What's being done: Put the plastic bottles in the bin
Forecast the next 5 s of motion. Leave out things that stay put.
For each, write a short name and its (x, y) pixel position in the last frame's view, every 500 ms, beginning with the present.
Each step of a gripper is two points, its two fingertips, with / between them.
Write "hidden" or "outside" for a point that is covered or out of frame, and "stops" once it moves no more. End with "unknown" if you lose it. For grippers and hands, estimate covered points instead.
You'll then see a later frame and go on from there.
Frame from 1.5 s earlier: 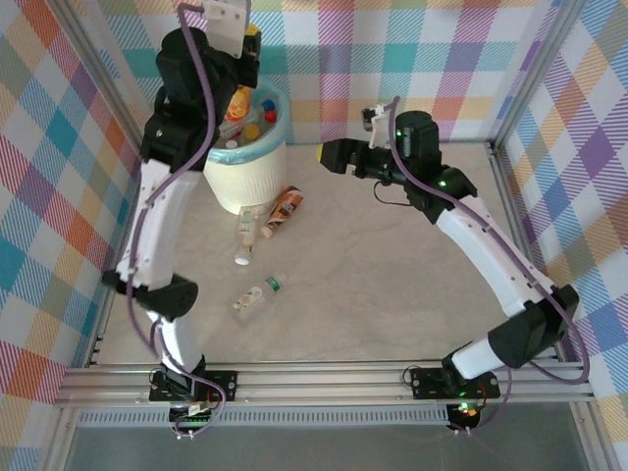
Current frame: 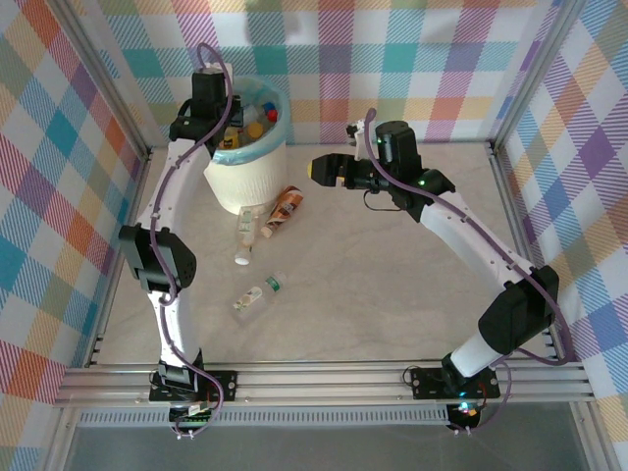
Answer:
orange juice bottle: (229, 137) (222, 137) (215, 136) hidden hidden hidden hidden hidden hidden hidden hidden
clear bottle with green cap: (257, 297) (257, 297) (257, 297) (257, 297) (257, 297) (257, 297) (256, 298) (255, 284) (259, 248) (247, 200) (211, 132)
robot's left gripper: (218, 102)/(229, 103) (199, 91)/(229, 89) (218, 99)/(234, 98) (218, 101)/(236, 100) (216, 182)/(242, 193) (264, 262)/(281, 281) (270, 276)/(284, 292) (272, 280)/(281, 290) (277, 255)/(287, 263) (244, 135)/(260, 142) (184, 70)/(201, 68)
robot's right gripper: (310, 169)/(330, 170) (310, 169)/(331, 170) (310, 170)/(331, 172) (290, 185)/(312, 181) (291, 239)/(314, 231) (324, 273)/(350, 269) (336, 281)/(362, 277) (338, 282)/(365, 277) (334, 274)/(361, 268) (311, 219)/(338, 212) (279, 190)/(304, 185)

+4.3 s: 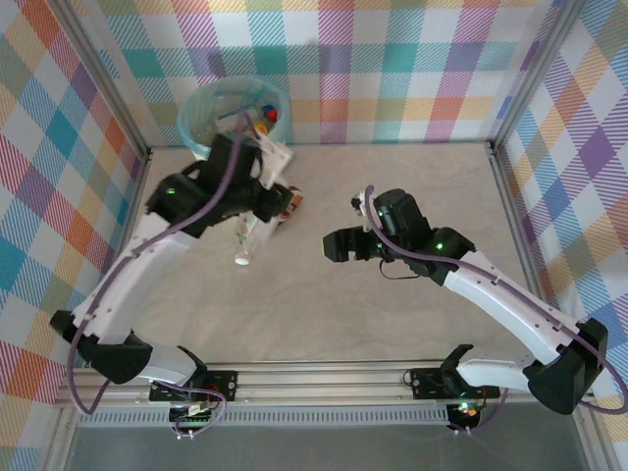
clear bottle with green cap: (261, 227) (225, 159) (206, 123) (210, 130) stops
robot's left gripper: (272, 184)/(286, 193) (202, 67)/(220, 68) (188, 82)/(203, 78) (189, 88)/(214, 81) (201, 92)/(213, 89) (209, 95)/(226, 92) (215, 96)/(237, 91) (203, 90)/(228, 83) (159, 109)/(192, 104) (130, 193)/(166, 186) (124, 201)/(161, 193)
robot's right gripper: (324, 244)/(351, 238) (284, 186)/(310, 180) (280, 204)/(305, 200) (281, 207)/(305, 204) (281, 209)/(306, 205) (280, 214)/(306, 210) (281, 217)/(306, 214) (280, 216)/(306, 212) (262, 228)/(289, 225) (230, 255)/(257, 250) (238, 256)/(256, 254)

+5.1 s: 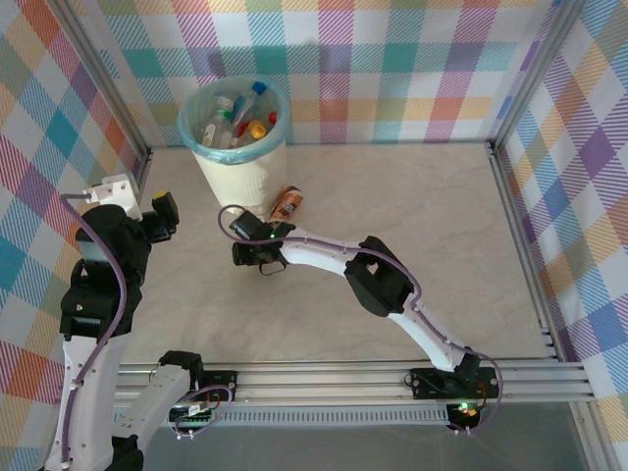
clear bottle with white cap: (248, 232) (259, 230) (266, 212) (266, 200) (243, 153) (208, 86) hidden hidden hidden (203, 127) (203, 128)
robot's left gripper: (124, 201)/(161, 193) (141, 185)/(178, 179) (219, 174)/(243, 169) (250, 183)/(266, 182) (219, 138)/(237, 135) (190, 56)/(213, 55) (224, 55)/(244, 56) (244, 78)/(272, 79) (253, 75)/(264, 75) (257, 104)/(262, 104) (245, 95)/(264, 94)
robot's right gripper: (239, 256)/(255, 254) (257, 263)/(265, 261) (271, 242)/(279, 236) (267, 238)/(275, 230) (271, 231)/(296, 213) (285, 221)/(314, 199) (279, 236)/(304, 211) (279, 238)/(305, 213) (279, 241)/(304, 217) (279, 243)/(304, 219) (279, 231)/(306, 211)

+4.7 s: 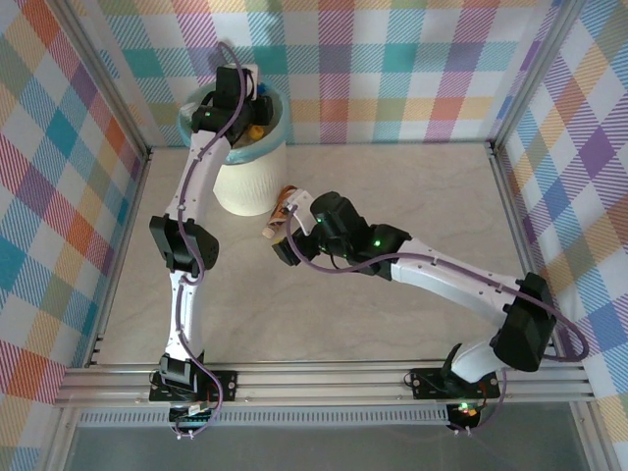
brown bottle with beige cap: (282, 210) (282, 210) (282, 210) (283, 211) (286, 213) (290, 215) (293, 218) (289, 210) (287, 208) (297, 221) (310, 227)
robot's left gripper: (254, 106)/(266, 106) (223, 68)/(246, 67) (189, 141)/(217, 143) (159, 182)/(190, 186) (161, 189)/(193, 194) (160, 192)/(192, 197) (162, 189)/(193, 193) (160, 189)/(192, 193) (157, 192)/(189, 196) (158, 194)/(191, 198) (193, 171)/(225, 174)
robot's right gripper: (277, 242)/(302, 218) (290, 212)/(321, 201) (282, 199)/(313, 201) (278, 218)/(303, 224) (272, 214)/(292, 220) (287, 222)/(306, 228) (284, 217)/(307, 227) (288, 201)/(311, 214) (284, 195)/(305, 208) (287, 204)/(301, 212) (304, 214)/(318, 215)

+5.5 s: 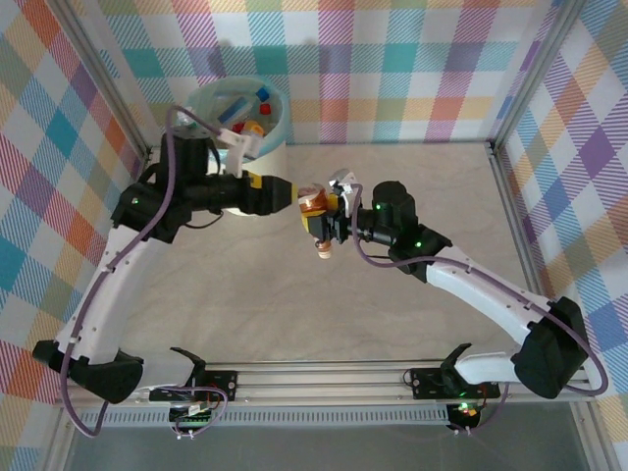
brown bottle with beige cap: (316, 215) (313, 226) (299, 197) (283, 162) (204, 55) (252, 82) (255, 96) (257, 106) (260, 106) (263, 108) (266, 110)
robot's left gripper: (274, 185)/(296, 191) (287, 200)/(311, 208) (293, 202)/(309, 207) (261, 144)/(280, 147) (181, 46)/(202, 41) (235, 69)/(252, 68) (247, 98)/(266, 100) (246, 105)/(267, 107) (236, 103)/(263, 101) (231, 64)/(241, 61) (252, 97)/(256, 97)
robot's right gripper: (303, 216)/(314, 205) (295, 227)/(304, 213) (294, 227)/(303, 213) (307, 205)/(337, 183) (324, 190)/(359, 172) (321, 192)/(355, 173) (317, 199)/(349, 179) (314, 202)/(347, 183) (312, 198)/(344, 179) (311, 200)/(343, 182) (311, 202)/(342, 185)

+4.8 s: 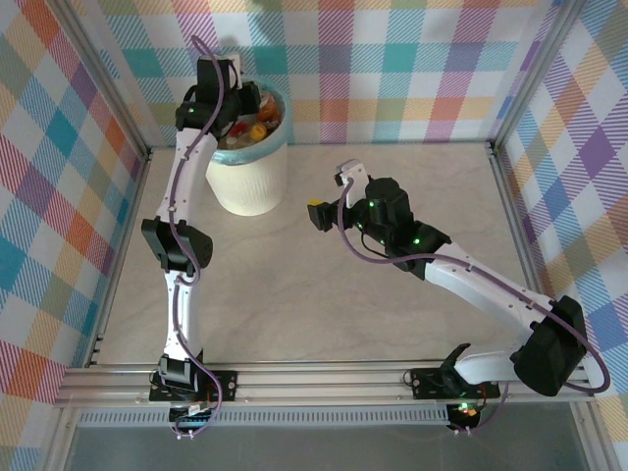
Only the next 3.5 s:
robot's left gripper: (254, 95)/(257, 95) (245, 98)/(259, 97) (212, 70)/(236, 64) (163, 207)/(196, 198) (185, 249)/(214, 243) (200, 240)/(227, 236) (202, 232)/(235, 230) (202, 232)/(234, 230)
robot's right gripper: (311, 202)/(343, 183) (310, 203)/(341, 186) (316, 197)/(349, 181) (394, 187)/(433, 180) (412, 236)/(446, 233) (416, 233)/(448, 233) (416, 223)/(448, 223) (416, 223)/(448, 223)

